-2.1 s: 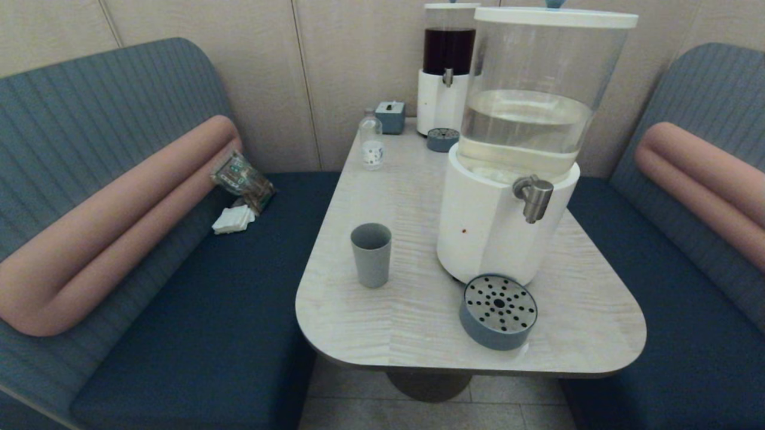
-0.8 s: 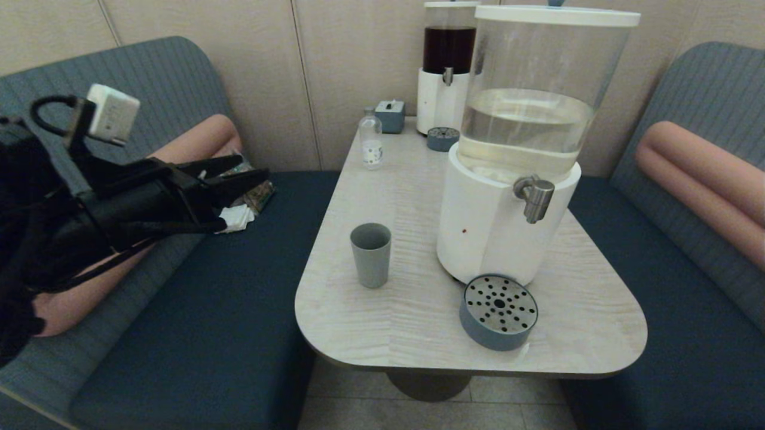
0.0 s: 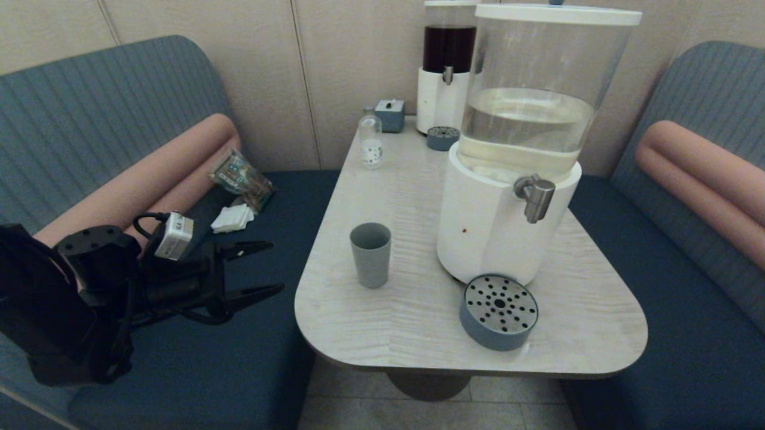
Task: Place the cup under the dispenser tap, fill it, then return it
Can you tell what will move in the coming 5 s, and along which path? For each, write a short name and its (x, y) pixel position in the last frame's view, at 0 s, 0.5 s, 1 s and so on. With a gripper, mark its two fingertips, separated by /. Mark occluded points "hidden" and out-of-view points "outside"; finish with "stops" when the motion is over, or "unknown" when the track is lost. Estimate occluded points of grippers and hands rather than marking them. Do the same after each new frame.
grey cup: (372, 254) (372, 254) (372, 254) (372, 254) (372, 254) (369, 252) (386, 248) (421, 245) (457, 242) (477, 253) (495, 266)
robot's left gripper: (271, 242)/(280, 282) (304, 249)/(312, 290) (332, 247)/(343, 285) (352, 237)/(367, 272) (366, 231)/(384, 263) (372, 232)/(386, 252) (369, 227)/(383, 247) (426, 213)/(445, 239) (461, 218)/(481, 246) (484, 229)/(505, 257) (499, 244)/(519, 273)

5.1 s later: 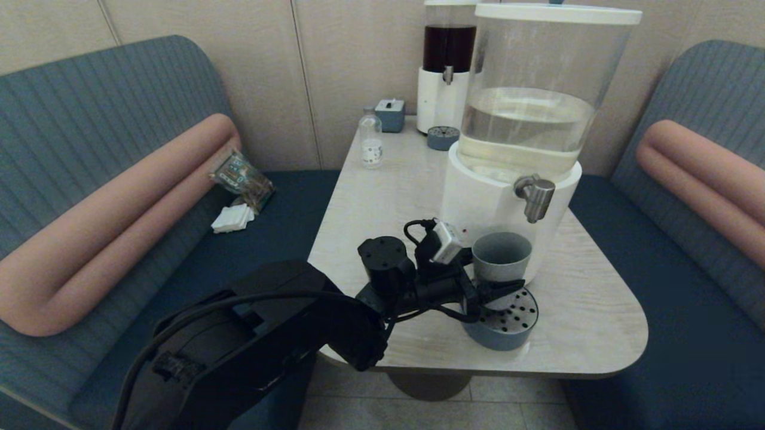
robot's left gripper: (501, 248)/(521, 277) (504, 252)/(523, 280) (505, 253)/(525, 282) (502, 249)/(529, 287) (487, 255)/(518, 302) (459, 278)/(494, 335) (334, 237)/(368, 276) (113, 188)/(114, 188) outside outside outside

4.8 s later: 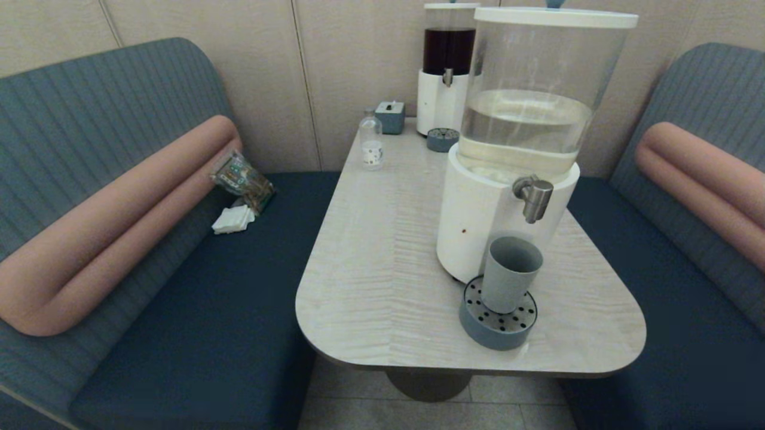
robot's right gripper: outside outside outside outside (739, 90)/(741, 91) (627, 138)/(629, 137) (585, 159)/(587, 159) (565, 171)/(566, 171) (550, 176)/(551, 176) (536, 173)/(538, 173) (531, 172)/(532, 172)

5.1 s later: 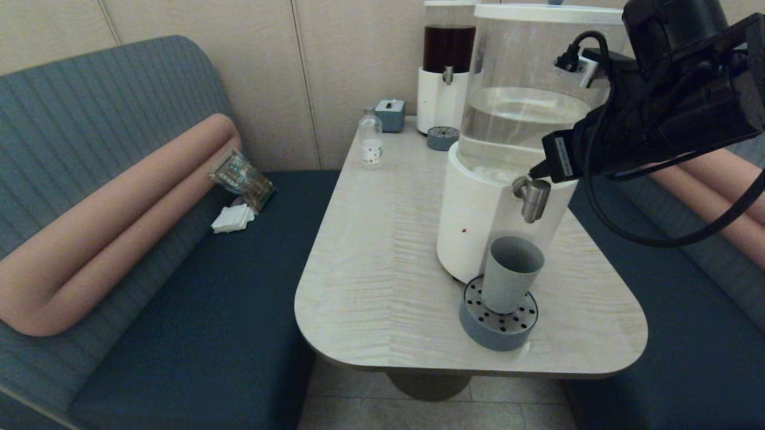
robot's right gripper: (528, 170)/(530, 170) (519, 169)/(520, 169) (516, 172)/(517, 172) (515, 178)/(516, 178) (514, 179)/(515, 179) (519, 154)/(520, 154) (557, 121)/(558, 121) outside outside outside outside

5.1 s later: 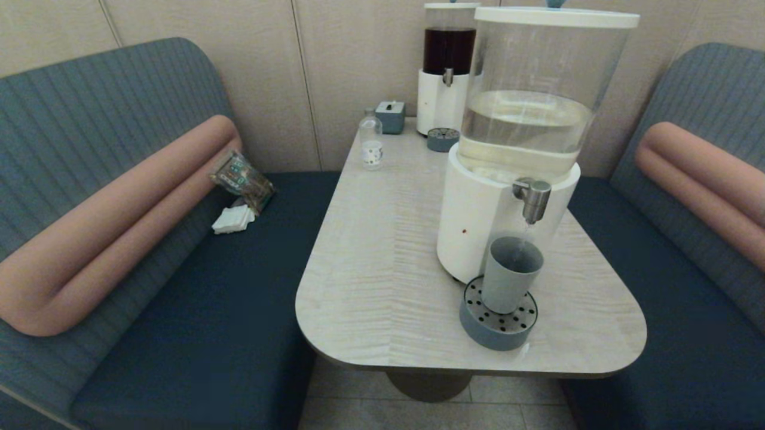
robot's right gripper: outside outside outside outside outside outside (723, 94)/(724, 94) (595, 126)/(597, 125) (525, 158)/(527, 158) (511, 175)/(513, 174) (508, 183)/(509, 183)

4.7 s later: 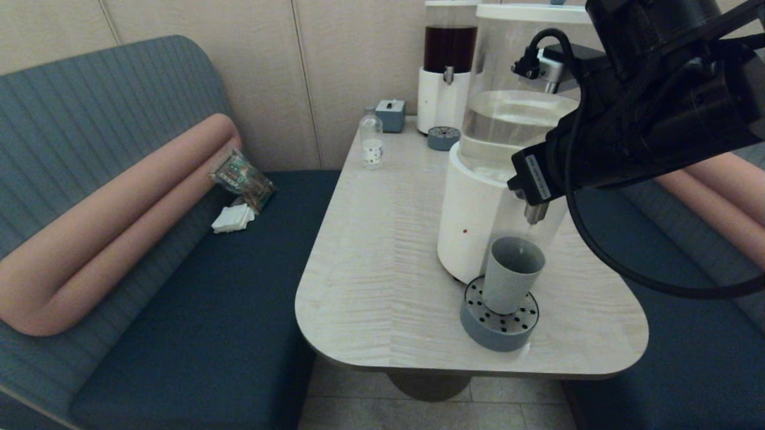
robot's right gripper: (509, 180)/(511, 179) (506, 185)/(507, 185) (503, 184)/(505, 183) (503, 178)/(504, 178) (506, 180)/(507, 179) (514, 179)/(515, 179) (520, 175)/(522, 175) (522, 174)/(524, 174) (522, 174)/(523, 173) (518, 150)/(519, 150) (631, 73)/(633, 73)

